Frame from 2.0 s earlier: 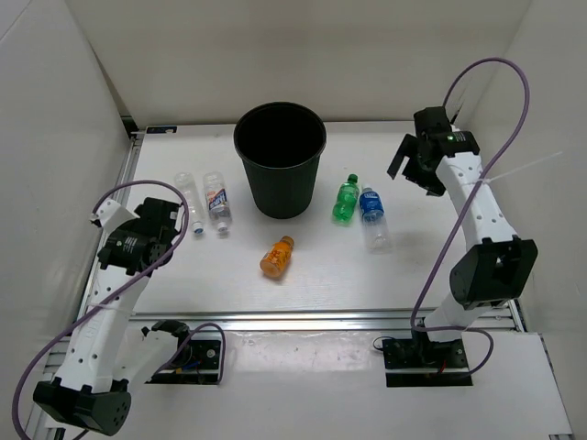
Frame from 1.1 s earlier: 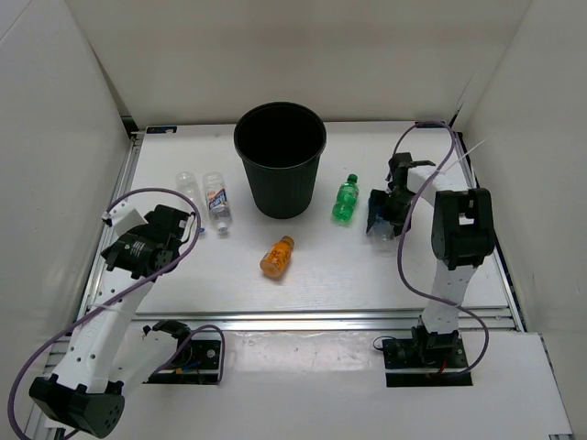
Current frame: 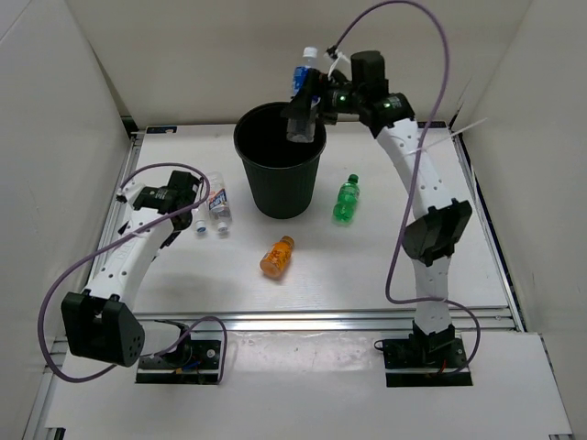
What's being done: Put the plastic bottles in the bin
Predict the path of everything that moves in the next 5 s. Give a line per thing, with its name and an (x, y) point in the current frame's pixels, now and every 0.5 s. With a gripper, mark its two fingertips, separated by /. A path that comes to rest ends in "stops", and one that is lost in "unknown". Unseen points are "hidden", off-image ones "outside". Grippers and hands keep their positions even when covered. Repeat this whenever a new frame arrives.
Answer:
clear bottle with blue label: (304, 96) (274, 173) (290, 162) (267, 162) (268, 169) (268, 165) (280, 163) stops
plain clear bottle: (191, 202) (191, 202) (191, 202) (191, 202) (193, 208) (194, 124) (268, 93) (269, 163) stops
green bottle: (346, 199) (346, 199) (346, 199) (346, 199) (346, 199) (346, 199) (346, 199) (346, 199) (352, 196) (362, 143) (313, 94)
robot's left gripper: (146, 253)/(168, 230) (164, 214)/(189, 195) (164, 211)/(185, 192) (174, 200)/(194, 180) (186, 210)/(196, 199) (176, 123)/(186, 108) (264, 90)/(290, 75) (187, 118)/(216, 100) (168, 192)/(196, 175) (167, 216)/(192, 197) (177, 225)/(200, 205)
robot's right gripper: (282, 113)/(302, 118) (314, 116)/(336, 122) (327, 128)/(348, 135) (330, 132)/(351, 141) (335, 133)/(356, 142) (344, 134)/(365, 145) (347, 142)/(369, 153) (345, 177)/(369, 191) (340, 206)/(357, 214) (347, 148)/(363, 157) (290, 110)/(305, 118)

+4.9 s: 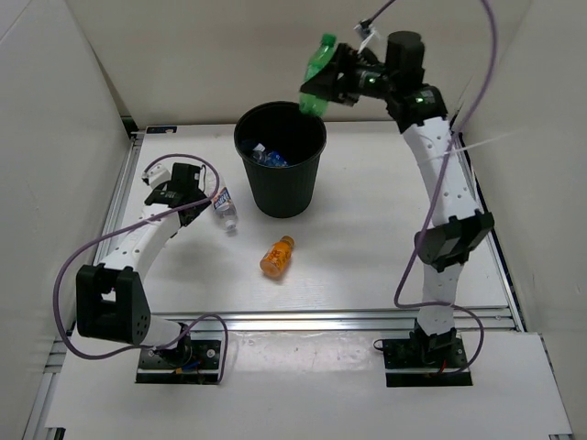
clear bottle with orange, blue and white label: (221, 201) (221, 201) (221, 201) (221, 133) (220, 63) (273, 135) (288, 146) (291, 145) stops
green bottle: (318, 76) (297, 155) (299, 151) (299, 151) (299, 151) hidden hidden hidden hidden hidden hidden
orange bottle: (277, 257) (277, 257) (277, 257) (277, 257) (277, 257) (277, 257) (277, 257) (277, 257) (277, 257) (268, 254) (240, 231)
robot's left gripper: (174, 227)/(198, 207) (190, 201)/(212, 182) (209, 202)/(230, 184) (208, 214)/(219, 201) (205, 79)/(216, 63) (275, 137)/(301, 124) (111, 131)/(137, 101) (122, 226)/(148, 199) (116, 241)/(143, 212) (115, 252)/(143, 224) (121, 262)/(148, 234)
robot's right gripper: (301, 88)/(317, 94) (317, 119)/(333, 130) (330, 126)/(346, 139) (347, 125)/(362, 139) (343, 131)/(357, 147) (342, 143)/(357, 160) (333, 203)/(348, 224) (287, 221)/(306, 244) (283, 238)/(303, 260) (273, 238)/(289, 255) (277, 242)/(293, 258)

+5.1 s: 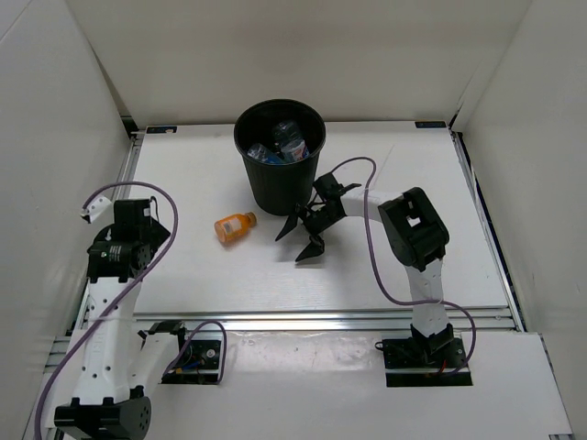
orange bottle: (234, 226) (228, 194) (241, 179) (239, 177) (239, 177) (240, 177) (241, 181) (241, 190) (236, 183) (224, 134) (292, 130)
robot's left gripper: (128, 262)/(154, 236) (193, 204)/(206, 176) (222, 158)/(229, 133) (222, 148)/(225, 124) (215, 164)/(230, 147) (221, 161)/(239, 148) (231, 171)/(249, 160) (238, 180)/(254, 171) (237, 191)/(251, 180) (204, 107)/(219, 92) (282, 109)/(302, 100)
robot's right gripper: (276, 241)/(295, 260) (289, 222)/(308, 241) (338, 191)/(348, 214) (353, 195)/(361, 219) (353, 195)/(361, 219) (353, 198)/(360, 223) (353, 200)/(360, 225) (356, 199)/(362, 224) stops

